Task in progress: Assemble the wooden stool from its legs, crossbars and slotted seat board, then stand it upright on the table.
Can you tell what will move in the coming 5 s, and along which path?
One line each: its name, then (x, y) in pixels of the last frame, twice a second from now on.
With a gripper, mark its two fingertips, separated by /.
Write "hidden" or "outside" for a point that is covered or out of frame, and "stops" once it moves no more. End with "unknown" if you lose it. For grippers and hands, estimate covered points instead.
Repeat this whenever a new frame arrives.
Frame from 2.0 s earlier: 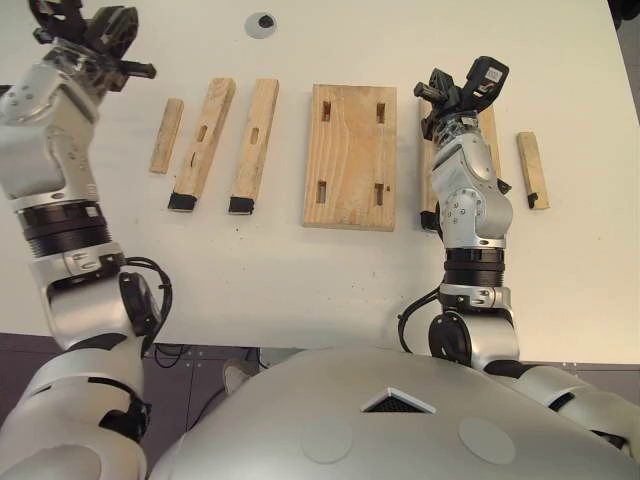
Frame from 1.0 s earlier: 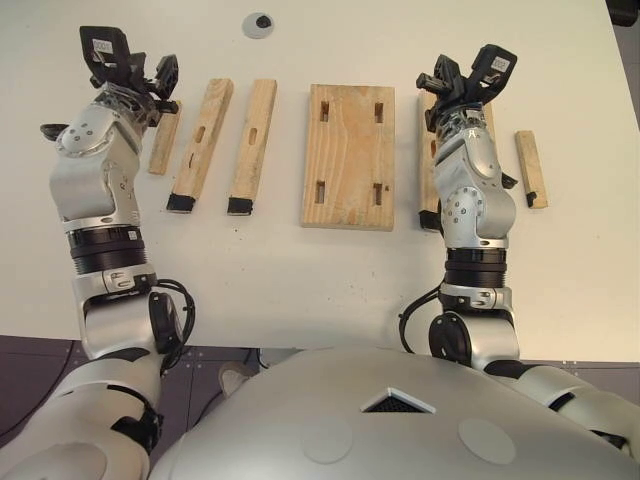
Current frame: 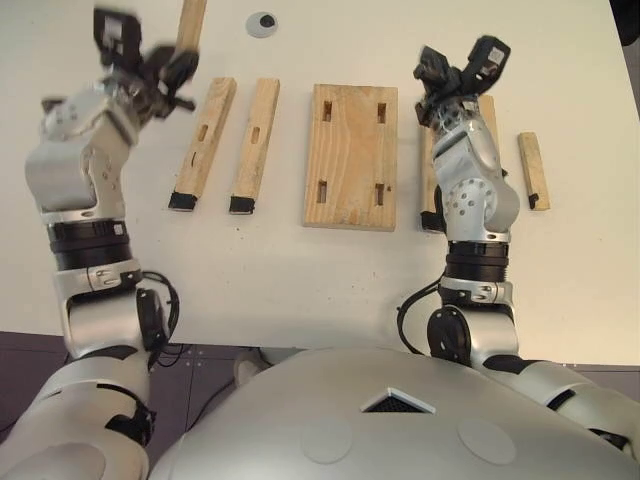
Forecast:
short wooden crossbar: (190, 25) (257, 25) (324, 24) (365, 22) (499, 50) (540, 113) (550, 110) (563, 108) (535, 116) (522, 114) (508, 123)
left gripper: (168, 47)/(196, 53) (234, 43)/(262, 53) (301, 39)/(328, 52) (299, 22)/(329, 33) (219, 6)/(257, 12) (126, 27)/(150, 21) (152, 32)/(176, 30) (169, 12)/(194, 13) (176, 11)/(200, 13) (178, 12)/(202, 14) (175, 17)/(199, 18)
right gripper: (425, 47)/(442, 56) (396, 26)/(412, 31) (368, 4)/(381, 5) (387, 0)/(402, 0) (525, 13)/(538, 14) (569, 76)/(581, 81) (574, 72)/(587, 79) (592, 69)/(604, 77) (559, 80)/(572, 88) (540, 79)/(557, 92) (517, 91)/(537, 103)

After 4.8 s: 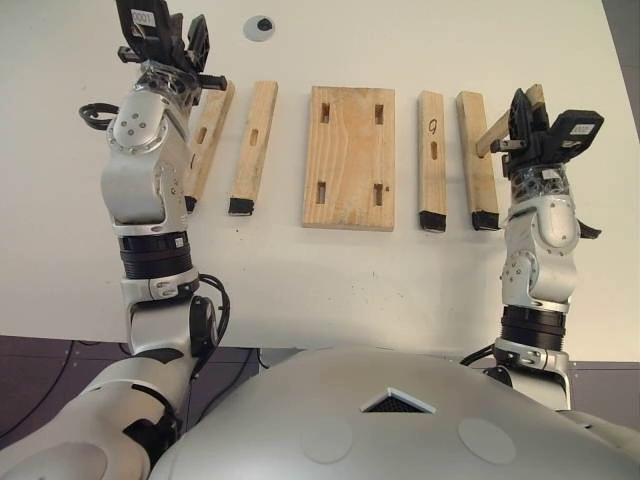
short wooden crossbar: (510, 121) (505, 126) (511, 123) (509, 120) (509, 119) hidden hidden hidden hidden hidden (353, 73)
wooden leg with black tip: (478, 160) (477, 163) (479, 163) (478, 159) (478, 157) (480, 101) (482, 8) (457, 23) (432, 38) (335, 30) (288, 68)
left gripper: (179, 14)/(203, 15) (169, 22)/(193, 22) (158, 61)/(181, 56) (147, 90)/(168, 82) (144, 90)/(163, 82) outside outside outside outside outside (277, 0)/(302, 14)
right gripper: (519, 89)/(539, 101) (513, 95)/(533, 107) (485, 130)/(511, 128) (467, 161)/(495, 148) (471, 177)/(499, 161) (474, 112)/(499, 103) (470, 0)/(490, 0) (441, 17)/(464, 1) (411, 35)/(438, 2) (424, 22)/(448, 9) outside

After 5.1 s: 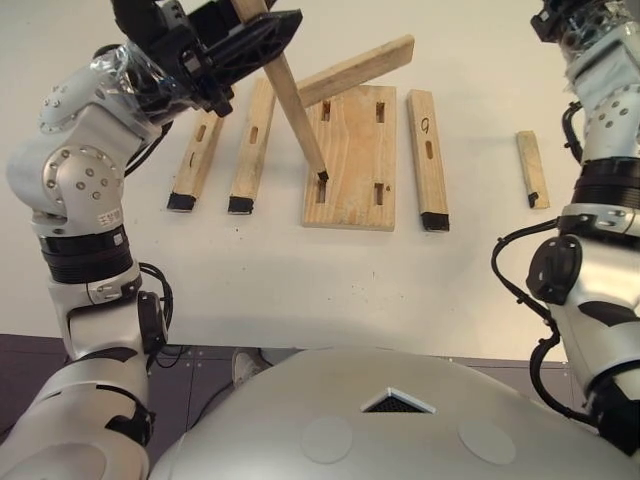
short wooden crossbar: (353, 73) (360, 95) (357, 116) (354, 136) (353, 153) (361, 151) (365, 151) stops
wooden leg with dark streak: (201, 145) (201, 145) (201, 145) (201, 145) (201, 145) (201, 145) (200, 118) (199, 73) (197, 28) (253, 21) (309, 14)
wooden leg with black tip: (281, 78) (285, 98) (280, 112) (274, 125) (272, 137) (283, 142) (288, 144) stops
left gripper: (277, 0)/(302, 14) (294, 20)/(310, 47) (292, 51)/(302, 84) (289, 81)/(294, 121) (279, 100)/(282, 146) (238, 73)/(252, 123) (211, 56)/(233, 99) (192, 47)/(222, 75) (174, 38)/(210, 51) outside outside

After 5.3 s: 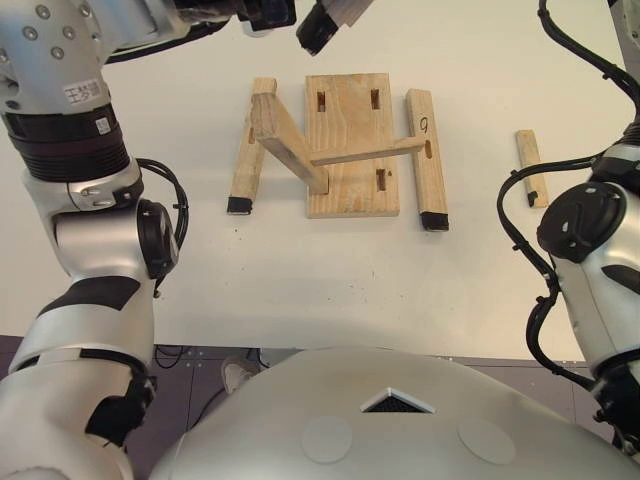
short wooden crossbar: (368, 151) (368, 151) (368, 151) (366, 152) (363, 152) (359, 154) (360, 155) (358, 147) (357, 139) (355, 136) (351, 137)
wooden leg with dark streak: (342, 10) (364, 8) (427, 61) (448, 81) (453, 90) (446, 101) (440, 117) (438, 119) (436, 121) (432, 122) (426, 122)
wooden leg with black tip: (290, 143) (290, 143) (290, 143) (288, 143) (285, 144) (280, 142) (281, 139) (278, 134) (276, 130) stops
left gripper: outside outside outside outside outside outside (356, 48)/(372, 66) (364, 79)/(373, 98) (371, 110)/(375, 130) (374, 123)/(374, 143) (370, 124)/(372, 145)
right gripper: outside outside (487, 0)/(495, 0) (482, 20)/(486, 11) (473, 45)/(474, 25) (454, 80)/(455, 45) (440, 115)/(444, 73) (437, 119)/(443, 77) (435, 123)/(441, 80) (430, 127)/(437, 83) (422, 125)/(429, 82)

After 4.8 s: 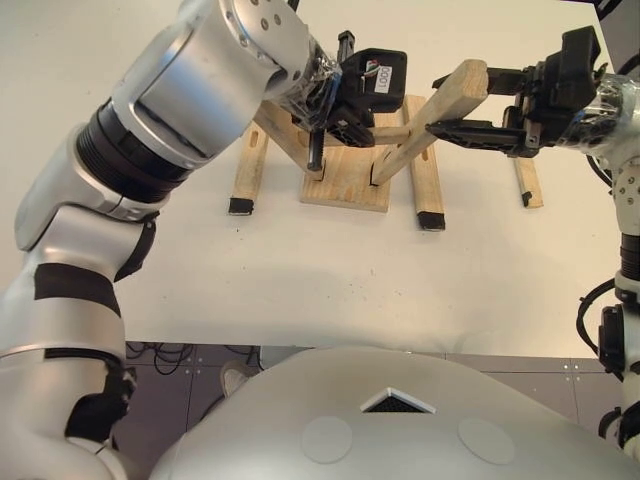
short wooden crossbar: (353, 137) (347, 138) (341, 136) (336, 133) (332, 131) (335, 134) (330, 136) (316, 133) (305, 130) (306, 126) (307, 121)
wooden leg with dark streak: (429, 123) (422, 120) (418, 120) (413, 122) (410, 123) (412, 126) (407, 130) (387, 133) (373, 136) (374, 132) (376, 125)
slotted wooden seat board: (349, 141) (346, 141) (345, 139) (345, 136) (346, 135) (349, 138) (349, 142) (342, 140) (336, 139) (336, 136) (336, 132)
wooden leg with black tip: (275, 126) (272, 126) (265, 119) (259, 109) (254, 102) (259, 105) (252, 106) (241, 96) (233, 89) (234, 85) (234, 78)
left gripper: (373, 124)/(374, 144) (366, 124)/(368, 146) outside outside outside (329, 106)/(352, 127) (339, 110)/(362, 133) outside outside (98, 5)/(128, 8) (152, 15)/(179, 20)
right gripper: (426, 128)/(432, 84) (417, 121)/(424, 80) (424, 119)/(433, 86) (436, 117)/(447, 95) (443, 93)/(462, 82) (434, 0)/(476, 0) (426, 11)/(465, 10) (417, 66)/(442, 60) (388, 142)/(403, 124) (350, 183)/(367, 155) (341, 165)/(360, 137)

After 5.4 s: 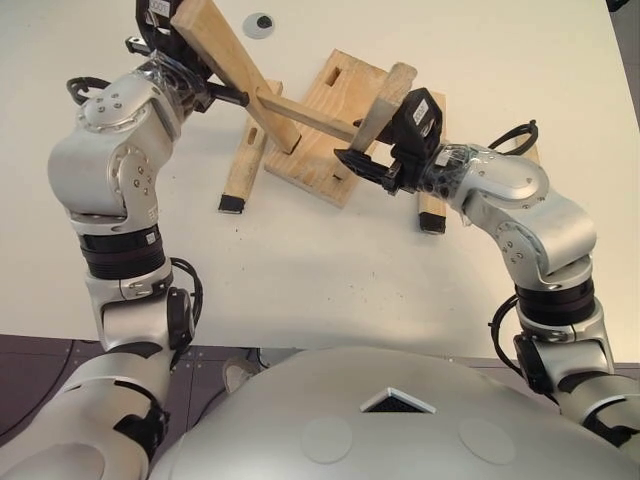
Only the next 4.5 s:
short wooden crossbar: (308, 116) (311, 111) (310, 106) (297, 115) (294, 117) (290, 128) (291, 130) hidden hidden hidden
wooden leg with dark streak: (378, 120) (373, 119) (377, 101) (360, 117) (357, 120) (352, 130) (355, 132) (335, 125) (309, 117) (282, 109)
wooden leg with black tip: (251, 146) (251, 146) (251, 146) (251, 146) (251, 146) (251, 146) (251, 146) (245, 141) (237, 135) (229, 129)
slotted wooden seat board: (336, 128) (344, 104) (334, 129) (328, 136) (327, 138) (325, 139) (326, 139) (328, 136) (329, 133) (330, 130)
wooden leg with black tip: (235, 73) (239, 72) (243, 58) (231, 75) (229, 78) (223, 88) (225, 89) (232, 77) (240, 63) (248, 48)
left gripper: (195, 22)/(220, 30) (218, 42)/(244, 52) (205, 5)/(234, 15) (147, 1)/(179, 2) outside outside (186, 104)/(197, 110) (206, 120)/(217, 126) (232, 140)/(242, 146) (257, 160)/(267, 166)
right gripper: (334, 151)/(354, 123) (338, 148)/(352, 115) (335, 144)/(354, 113) (322, 167)/(347, 131) (350, 198)/(364, 161) (392, 123)/(414, 87) (396, 97)/(407, 79) (389, 106)/(394, 95) (382, 119)/(385, 110) (375, 132)/(375, 126)

